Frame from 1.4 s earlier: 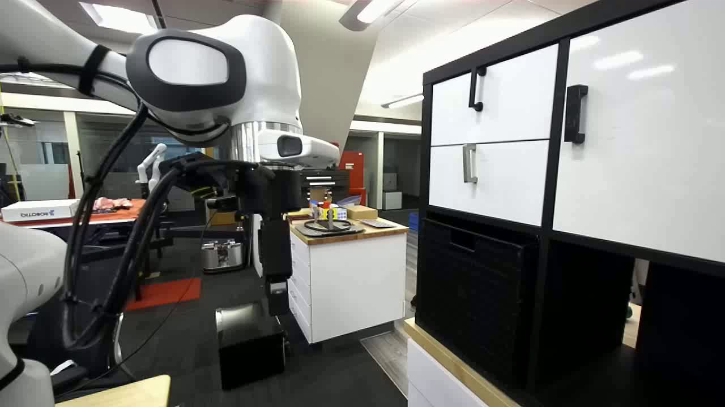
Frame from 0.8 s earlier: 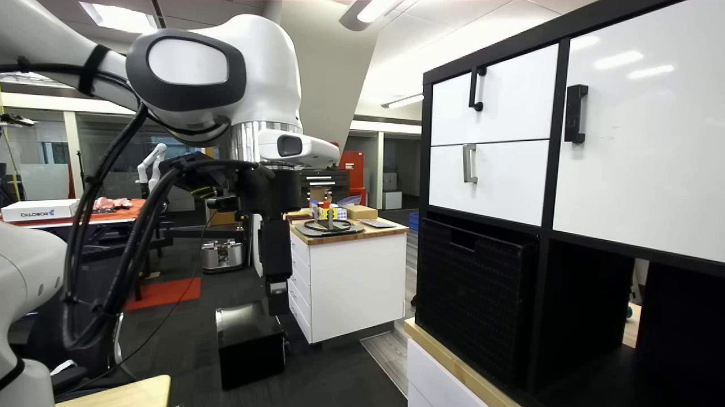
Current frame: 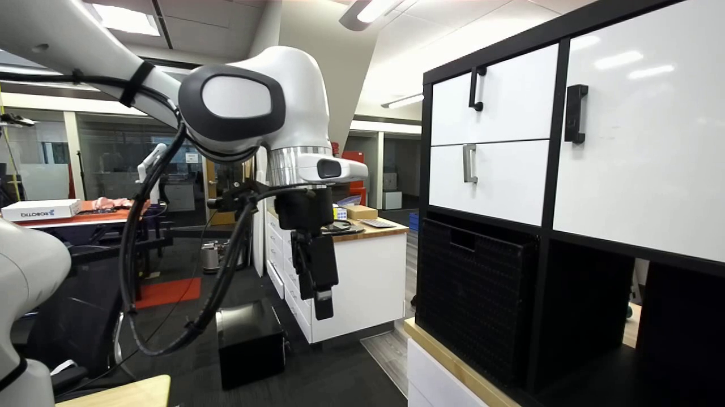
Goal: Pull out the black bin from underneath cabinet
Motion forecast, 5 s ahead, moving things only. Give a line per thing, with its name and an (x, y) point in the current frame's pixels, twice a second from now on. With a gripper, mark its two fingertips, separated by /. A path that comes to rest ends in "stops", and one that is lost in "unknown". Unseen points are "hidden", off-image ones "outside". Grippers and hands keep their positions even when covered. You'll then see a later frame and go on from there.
gripper: (322, 317)/(307, 299) (377, 326)/(354, 307) (408, 309)/(384, 291) (418, 299)/(394, 283) (419, 299)/(394, 282) (428, 282)/(397, 271) (432, 264)/(397, 261) (436, 254)/(400, 259) (440, 231)/(408, 246) (442, 226)/(414, 243) (448, 223)/(421, 241)

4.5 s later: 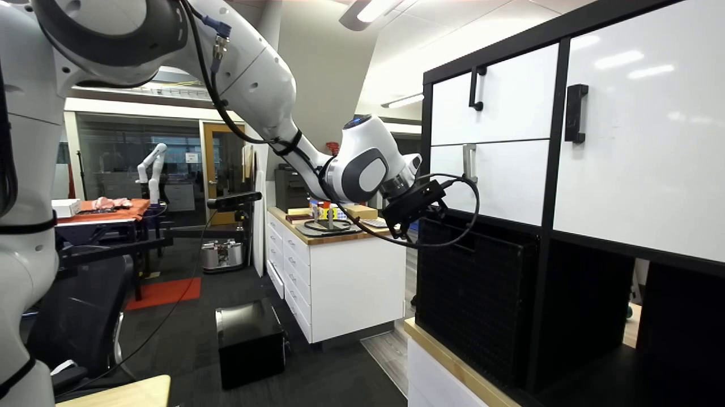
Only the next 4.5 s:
gripper: (442, 226)/(413, 243) (448, 223)/(421, 241) (446, 229)/(424, 246) (445, 230)/(436, 237) (436, 234)/(434, 236) (421, 236)/(419, 238) (408, 238)/(404, 241) (410, 228)/(390, 237) (431, 235)/(393, 243) (432, 239)/(395, 238)

